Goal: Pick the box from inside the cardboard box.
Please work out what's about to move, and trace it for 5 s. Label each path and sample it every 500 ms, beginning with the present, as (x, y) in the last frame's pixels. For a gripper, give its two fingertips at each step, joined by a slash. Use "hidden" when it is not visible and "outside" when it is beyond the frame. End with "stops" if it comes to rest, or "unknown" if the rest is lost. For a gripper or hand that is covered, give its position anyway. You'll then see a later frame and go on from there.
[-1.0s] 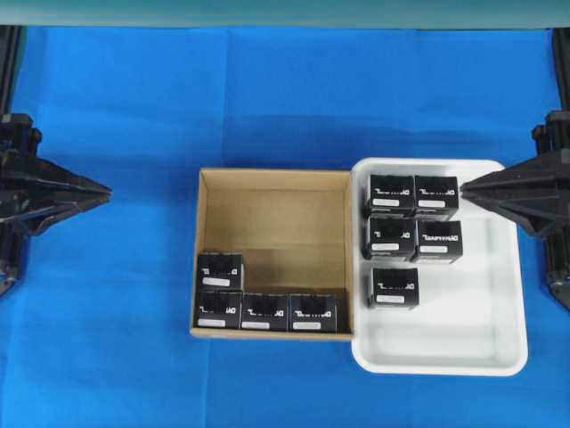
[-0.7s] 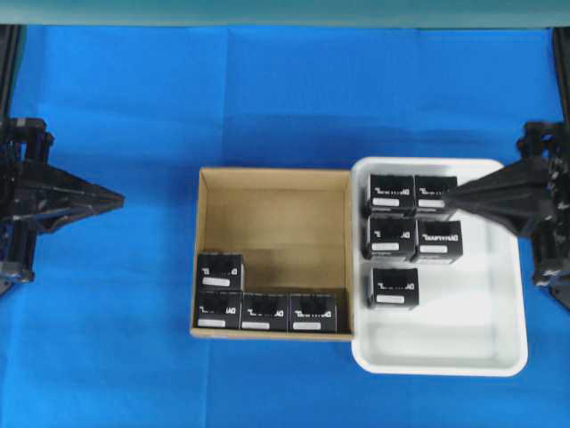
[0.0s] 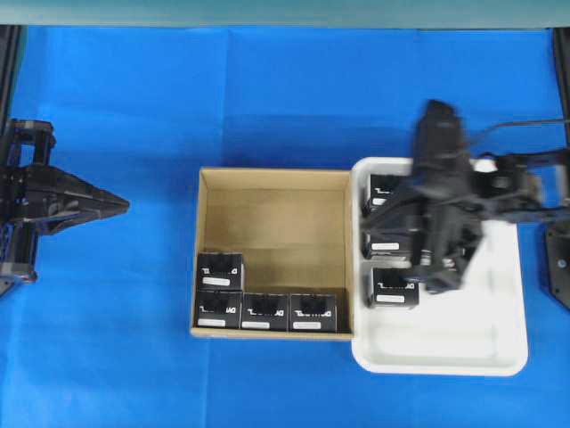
small black box with white label: (220, 271) (220, 271) (220, 271) (220, 271) (220, 271) (221, 270) (221, 269) (223, 260) (228, 241) stops
robot's left gripper: (113, 195)/(113, 195) (112, 194)/(112, 194) (106, 192)/(106, 192) (104, 194)/(104, 194) (103, 194)/(103, 194) (102, 194)/(102, 194) (97, 198)/(97, 198) (96, 203)/(96, 203) stops
robot's right gripper: (366, 232)/(366, 231) (306, 241)/(306, 240) (258, 251)/(259, 246) (228, 264)/(230, 244) (221, 292)/(225, 232) (211, 298)/(215, 238) (213, 299)/(216, 241) (212, 284)/(217, 227) (215, 268)/(219, 212) (216, 255)/(220, 201) (218, 270)/(218, 216)

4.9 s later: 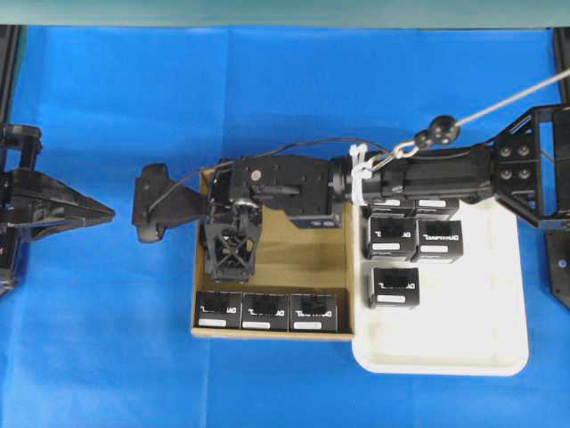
small black box with white label: (230, 237) (230, 237) (232, 232) hidden hidden (468, 284) (451, 288) (446, 285) (444, 284) (443, 289) (443, 289)
robot's right gripper: (218, 267)/(219, 213) (216, 268)/(217, 215) (215, 254)/(216, 219) (248, 234)/(247, 194) (373, 274)/(370, 232) (457, 314)/(452, 273) (441, 319)/(437, 281) (434, 317)/(431, 281) (427, 314)/(427, 272) (421, 322)/(420, 269) (426, 315)/(422, 254)

